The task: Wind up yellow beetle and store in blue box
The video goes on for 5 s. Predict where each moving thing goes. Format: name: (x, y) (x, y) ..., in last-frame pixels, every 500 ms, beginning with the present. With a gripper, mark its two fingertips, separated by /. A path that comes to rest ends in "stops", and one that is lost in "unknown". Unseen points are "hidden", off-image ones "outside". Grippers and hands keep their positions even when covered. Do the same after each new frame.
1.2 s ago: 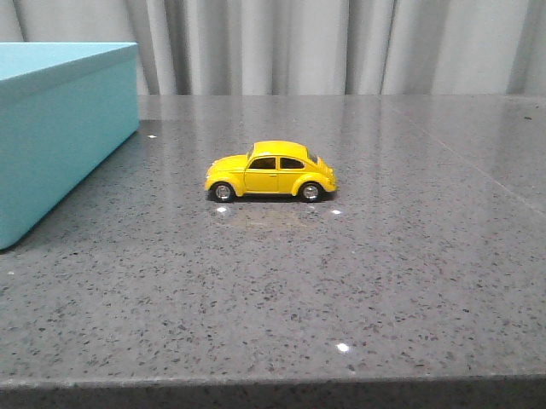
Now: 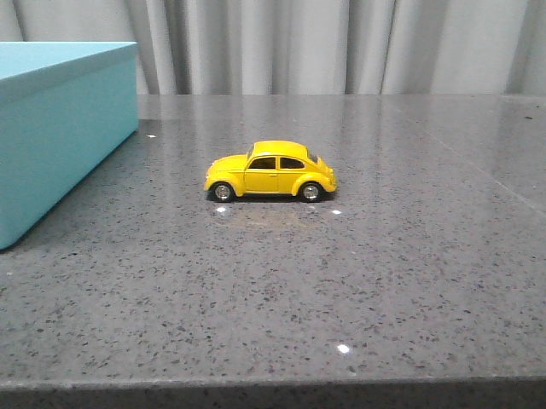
robot's right gripper: outside outside outside outside outside outside outside/(397, 19) outside (203, 84)/(283, 91) (221, 112)/(296, 118) (227, 126)/(290, 131)

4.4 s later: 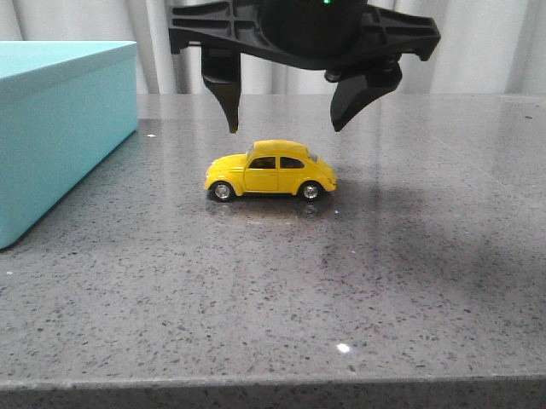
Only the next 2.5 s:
yellow toy beetle car: (271, 172) (271, 172) (273, 172) (278, 172) (287, 172) (296, 172)
robot's right gripper: (219, 107)/(296, 114) (223, 126)/(294, 132) (231, 127)/(287, 131) (229, 137)/(283, 141) (238, 141)/(293, 143) (251, 144)/(306, 144)

